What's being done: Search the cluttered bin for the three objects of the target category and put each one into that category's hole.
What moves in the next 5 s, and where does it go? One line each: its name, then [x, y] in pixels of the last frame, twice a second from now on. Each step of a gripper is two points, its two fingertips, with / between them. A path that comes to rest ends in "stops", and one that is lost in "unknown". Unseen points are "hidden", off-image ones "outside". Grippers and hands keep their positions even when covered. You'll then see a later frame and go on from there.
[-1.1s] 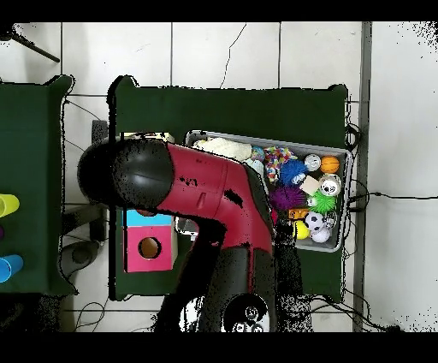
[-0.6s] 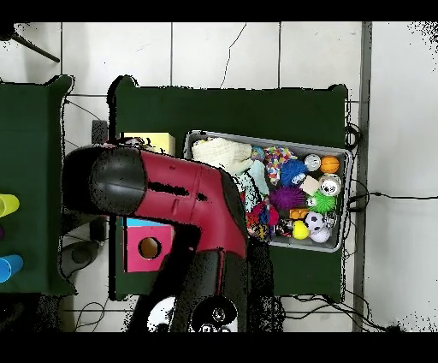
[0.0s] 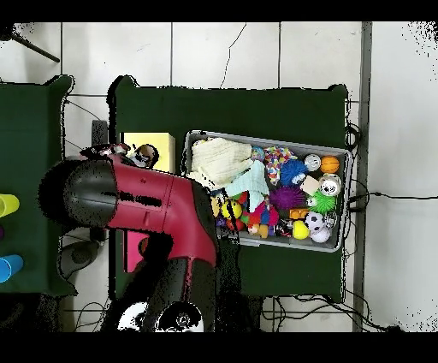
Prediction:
gripper: [136, 160]/[139, 165] [156, 163]/[159, 168] [164, 163]/[167, 168] [166, 165]/[168, 170] [169, 172]/[171, 178] [160, 183]/[162, 188] [161, 195]/[162, 200] [171, 193]/[172, 198] [169, 189]/[170, 194] [161, 187]/[162, 192] [163, 185]/[163, 190]

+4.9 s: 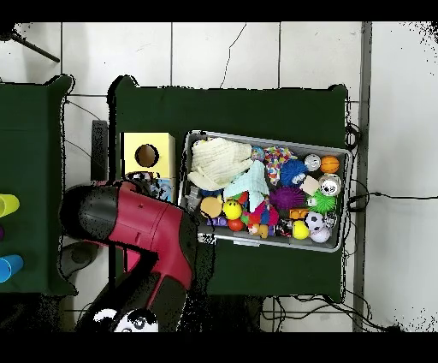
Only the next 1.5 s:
gripper: [161, 185]/[162, 190] [167, 184]/[168, 190] [183, 184]/[184, 190] [204, 192]/[205, 197]

